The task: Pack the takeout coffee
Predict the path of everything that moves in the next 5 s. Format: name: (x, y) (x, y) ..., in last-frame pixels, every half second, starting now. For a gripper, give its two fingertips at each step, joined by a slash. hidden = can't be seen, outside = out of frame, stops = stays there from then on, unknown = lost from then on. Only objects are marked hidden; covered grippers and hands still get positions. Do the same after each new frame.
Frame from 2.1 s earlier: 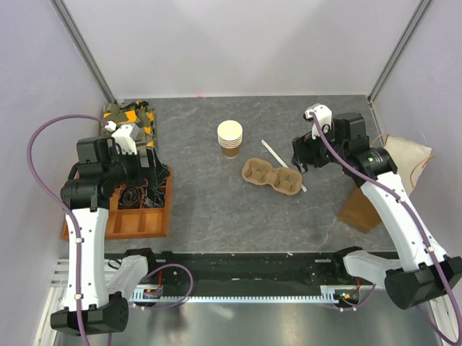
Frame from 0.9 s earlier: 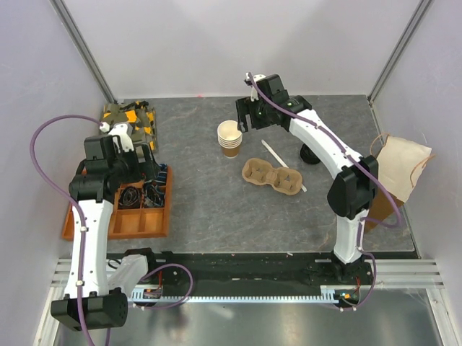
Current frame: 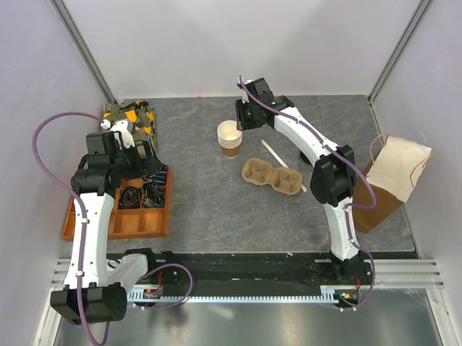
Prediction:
brown paper cup: (230, 134) (230, 134) (229, 135) (229, 133) (230, 129) (235, 116) (226, 170) (232, 208) stops
robot's left gripper: (136, 169)/(160, 164) (136, 168)/(160, 163) (136, 167)/(160, 162) (137, 167)/(161, 162) (138, 167)/(162, 162) (140, 163)/(164, 158) (145, 155)/(168, 155) (149, 156)/(171, 155) stops
robot's right gripper: (239, 128)/(246, 127) (239, 127)/(244, 126) (241, 128)/(241, 128) (241, 127)/(241, 127) (242, 122)/(242, 122) (249, 101)/(249, 101) (236, 160)/(236, 160) (240, 194)/(240, 194) (239, 194)/(239, 194) (237, 197)/(241, 192) (273, 139)/(287, 128)

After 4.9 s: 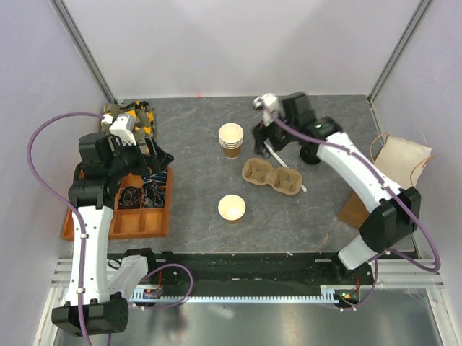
black plastic lid: (313, 152) (313, 152) (313, 152) (313, 152) (314, 151) (317, 148) (317, 148) (314, 147) (315, 145) (308, 137) (297, 135)
robot's left gripper: (150, 156)/(172, 156) (152, 157)/(173, 157) (154, 157)/(175, 157) (157, 157)/(177, 158) (157, 157)/(177, 158) (157, 157)/(177, 158) (157, 157)/(177, 158) (185, 156)/(200, 161) (270, 162)/(282, 172) (276, 158)/(289, 167) (225, 129)/(240, 142)
robot's right gripper: (256, 152)/(269, 139) (298, 151)/(309, 143) (304, 159)/(312, 153) (306, 160)/(314, 154) (309, 157)/(312, 155) (310, 153)/(310, 153) (310, 152)/(311, 152) (307, 151)/(307, 151) (307, 147)/(308, 147) (303, 128)/(303, 128) (288, 141)/(288, 141)

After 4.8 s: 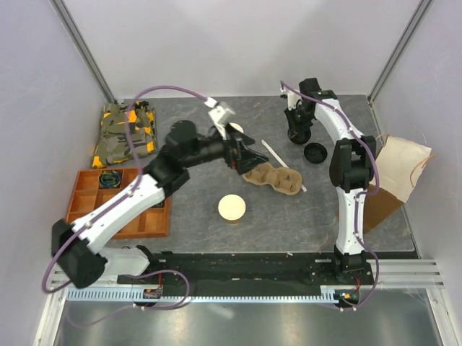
black plastic lid: (315, 153) (315, 153) (315, 153) (315, 153) (315, 153) (316, 153) (310, 144) (271, 164) (254, 179) (251, 187) (252, 191)
robot's left gripper: (255, 141)/(268, 157) (214, 143)/(229, 154) (200, 144)/(216, 156) (194, 156)/(211, 167) (196, 160)/(212, 171) (196, 164)/(212, 175) (197, 167)/(212, 180) (195, 176)/(204, 206) (207, 177)/(213, 195) (229, 176)/(234, 190) (239, 180)/(243, 192)
robot's right gripper: (292, 136)/(292, 136) (283, 144)/(292, 140) (295, 146)/(306, 140) (300, 158)/(309, 153) (304, 158)/(311, 154) (309, 159)/(310, 158) (305, 151)/(305, 151) (268, 163)/(268, 163) (252, 185)/(252, 185) (253, 188)/(253, 188) (254, 191)/(254, 191)

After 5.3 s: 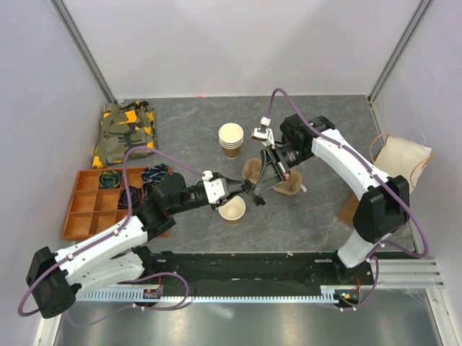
black plastic lid: (253, 192) (252, 195) (245, 203) (228, 221) (228, 213) (228, 205) (229, 201) (230, 204) stops
robot's left gripper: (242, 182)/(245, 189) (244, 187)/(244, 187) (234, 198)/(234, 198) (216, 219)/(216, 219) (220, 207)/(220, 207) (217, 204)/(217, 204) (218, 205)/(218, 205) (219, 208)/(219, 208) stops
robot's right gripper: (254, 192)/(254, 192) (255, 193)/(255, 193) (259, 178)/(258, 178) (268, 151)/(285, 139) (262, 154)/(277, 144) (257, 175)/(268, 171) (252, 181)/(257, 179) (248, 192)/(252, 191) (245, 194)/(250, 192) stops

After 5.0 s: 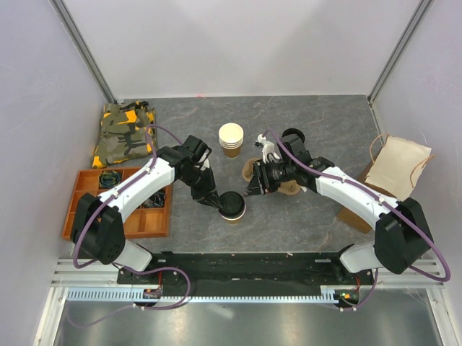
brown paper cup: (232, 208) (232, 208) (232, 208) (232, 208) (232, 208) (231, 208) (229, 206) (223, 201) (221, 200) stops
black plastic lid: (231, 204) (232, 206) (232, 206) (232, 206) (232, 206) (231, 206) (228, 203) (222, 197) (220, 195) stops
robot's left gripper: (220, 207)/(222, 206) (219, 208)/(225, 205) (210, 180)/(228, 177) (207, 203)/(219, 200) (210, 204)/(221, 197) (207, 199)/(217, 189) (205, 199)/(214, 189) (202, 199)/(210, 188) (203, 207)/(211, 193) (209, 206)/(216, 192) (211, 204)/(219, 190)
robot's right gripper: (245, 195)/(250, 193) (245, 195)/(250, 193) (244, 192)/(251, 188) (245, 210)/(257, 208) (245, 221)/(253, 225) (234, 220)/(241, 221) (229, 214)/(237, 215) (224, 207)/(231, 207) stops

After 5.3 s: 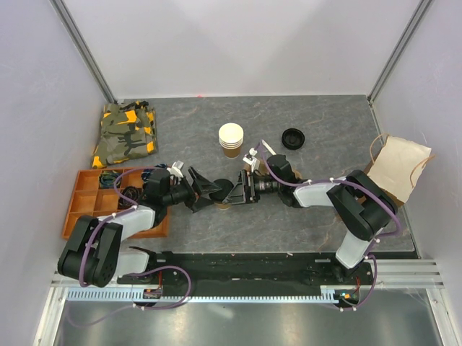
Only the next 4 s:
robot's left gripper: (213, 201)/(220, 187) (205, 195)/(213, 185) (207, 194)/(209, 192) (211, 187)/(211, 187) (215, 186)/(215, 186) (215, 188)/(215, 188) (218, 188)/(218, 188) stops
robot's right gripper: (224, 203)/(232, 203) (232, 196)/(240, 196) (236, 189)/(244, 188) (234, 182)/(237, 182) (227, 183)/(229, 183) (226, 184)/(229, 184) (223, 186)/(225, 186) stops

